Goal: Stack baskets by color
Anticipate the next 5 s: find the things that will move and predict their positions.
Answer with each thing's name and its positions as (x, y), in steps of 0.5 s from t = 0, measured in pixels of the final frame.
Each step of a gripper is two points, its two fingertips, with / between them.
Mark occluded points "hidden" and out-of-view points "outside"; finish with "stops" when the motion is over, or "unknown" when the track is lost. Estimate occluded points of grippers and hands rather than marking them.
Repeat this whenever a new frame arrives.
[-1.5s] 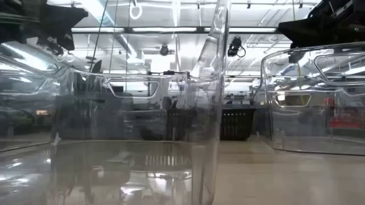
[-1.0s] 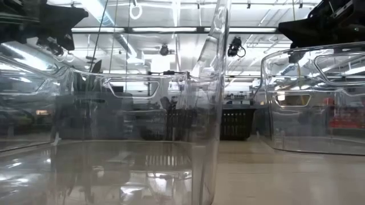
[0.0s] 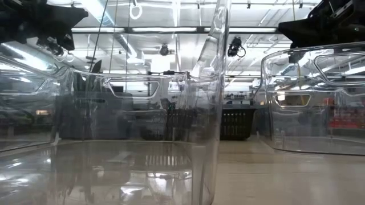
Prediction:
clear plastic bin: (24, 105) (24, 105) (24, 105) (24, 105) (24, 105) (24, 105) (24, 105) (24, 105) (24, 105) (19, 103) (15, 73)
robot's left gripper: (85, 15)/(83, 13) (85, 11)/(83, 9) (86, 19)/(84, 16) (76, 21)/(65, 7) (27, 11)/outside outside stops

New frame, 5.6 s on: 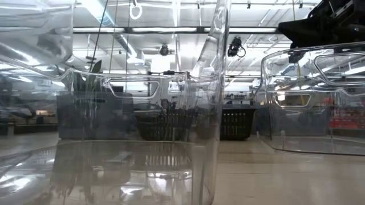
clear plastic bin: (26, 35) (47, 27) (68, 36) (81, 47) (85, 56) (77, 60) (100, 68) stops
clear plastic bin: (111, 122) (111, 122) (108, 120) (100, 116) (91, 111) (79, 108) (100, 106) stops
robot's left gripper: outside outside outside outside outside outside outside outside outside outside (354, 65)/outside

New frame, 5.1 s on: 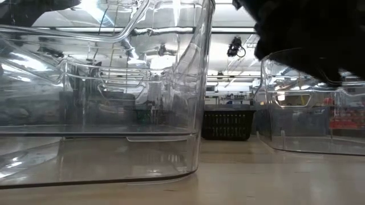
clear plastic bin: (317, 101) (314, 101) (309, 96) (300, 72) (283, 37) (228, 20) (170, 11) (126, 7) (111, 13) (101, 24) (96, 35)
black slotted basket: (226, 124) (225, 124) (216, 124) (208, 125) stops
black slotted basket: (165, 124) (165, 124) (157, 124) (149, 124) stops
robot's left gripper: (346, 76)/outside (333, 95)/(351, 92) (342, 95)/(343, 95) (348, 46)/(349, 46) outside outside outside outside outside outside outside

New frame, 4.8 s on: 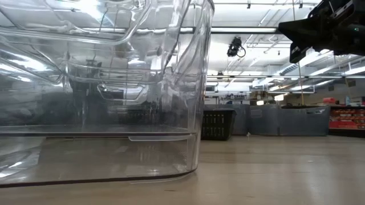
clear plastic bin: (96, 31) (96, 41) stops
robot's left gripper: outside outside outside outside outside outside (181, 24)/(181, 24) (207, 55)/(210, 54) (225, 84)/(231, 82) (233, 91)/(238, 91) (233, 99)/(237, 99)

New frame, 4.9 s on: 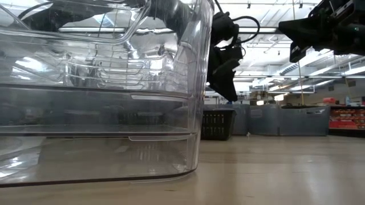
clear plastic bin: (100, 69) (100, 69) (100, 69) (100, 69) (100, 69) (100, 69) (100, 69) (100, 69) (100, 69) (102, 69) (111, 67)
clear plastic bin: (100, 106) (100, 106) (100, 106) (100, 106) (100, 106) (100, 106) (100, 106) (100, 106) (100, 106) (102, 106) (111, 108)
clear plastic bin: (98, 41) (98, 41) (98, 41) (98, 41) (98, 41) (98, 41) (98, 41) (98, 41) (98, 41) (100, 40) (110, 35)
gray plastic bin: (235, 120) (235, 120) (225, 103) (211, 81) (197, 59) (162, 39) (131, 31) (109, 54) (88, 82) (81, 93) (83, 95)
black slotted basket: (206, 125) (206, 125) (208, 125) (212, 125) (215, 125) stops
robot's left gripper: (233, 99)/(237, 98) (231, 107)/(235, 107) (228, 114)/(229, 114) (228, 100)/(228, 100) (217, 55)/(217, 55) (157, 35)/(157, 35) (143, 20)/(143, 20) (107, 45)/(107, 45) (86, 69)/(86, 69) (80, 83)/(80, 83) (76, 70)/(76, 70)

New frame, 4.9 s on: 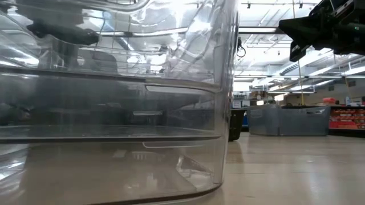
gray plastic bin: (83, 94) (83, 99) (83, 104) stops
robot's left gripper: (76, 70)/(76, 70) (78, 74)/(74, 73) (72, 75)/(64, 72) (91, 61)/(88, 61) (102, 53)/(99, 51) (99, 9)/(93, 4) outside outside (86, 0)/outside (87, 2)/outside (88, 2)/outside
robot's right gripper: (278, 24)/(278, 25) (278, 24)/(278, 25) (278, 24)/(278, 25) (278, 24)/(278, 25) (278, 24)/(278, 25) (284, 4)/(283, 4) (252, 16)/(252, 16) (220, 66)/(220, 66) (242, 95)/(247, 96) (248, 110)/(257, 109) (252, 123)/(258, 122)

